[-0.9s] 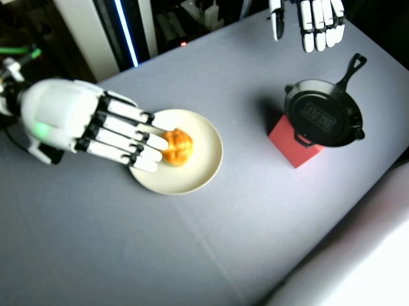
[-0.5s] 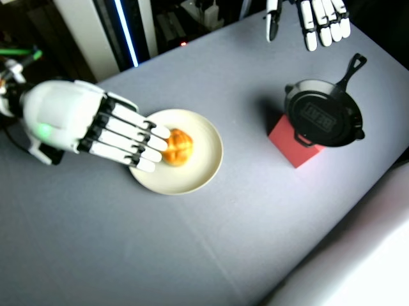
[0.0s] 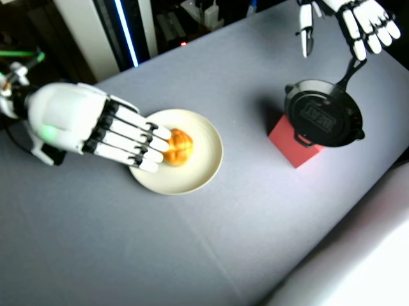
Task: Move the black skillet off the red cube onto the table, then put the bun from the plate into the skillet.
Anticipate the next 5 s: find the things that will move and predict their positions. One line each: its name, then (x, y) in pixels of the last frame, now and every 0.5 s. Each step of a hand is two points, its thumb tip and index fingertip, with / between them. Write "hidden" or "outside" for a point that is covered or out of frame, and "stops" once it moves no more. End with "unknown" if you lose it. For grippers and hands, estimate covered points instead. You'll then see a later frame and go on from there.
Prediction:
black skillet: (325, 110) (325, 110) (326, 109) (328, 110) (334, 100) (318, 76) (262, 60) (247, 65) (244, 74) (240, 83) (239, 85)
left robot hand: (141, 117)/(170, 135) (140, 118)/(167, 137) (139, 119)/(166, 137) (141, 118)/(168, 136) (142, 118)/(169, 136) (143, 117)/(169, 136) (143, 117)/(169, 135) (148, 119)/(175, 136) (155, 122)/(182, 137) (161, 126)/(190, 138) (166, 130)/(189, 142)
right robot hand: (306, 56)/(362, 59) (317, 73)/(367, 91) (326, 84)/(362, 106) (327, 84)/(349, 98) (327, 73)/(352, 83) (317, 53)/(342, 62) (285, 42)/(300, 54) (273, 39)/(292, 50) (266, 38)/(294, 45) (258, 37)/(295, 41) (258, 36)/(296, 38)

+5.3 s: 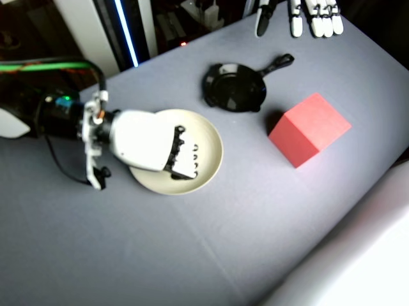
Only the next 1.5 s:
golden bun: hidden (219, 80) (231, 73) (240, 79)
left robot hand: (168, 133)/(187, 145) (200, 87)/(221, 88) (229, 57)/(252, 53) (238, 52)/(267, 48)
right robot hand: (259, 36)/(297, 36) (265, 24)/(318, 30) (282, 16)/(341, 22) (290, 13)/(349, 14)

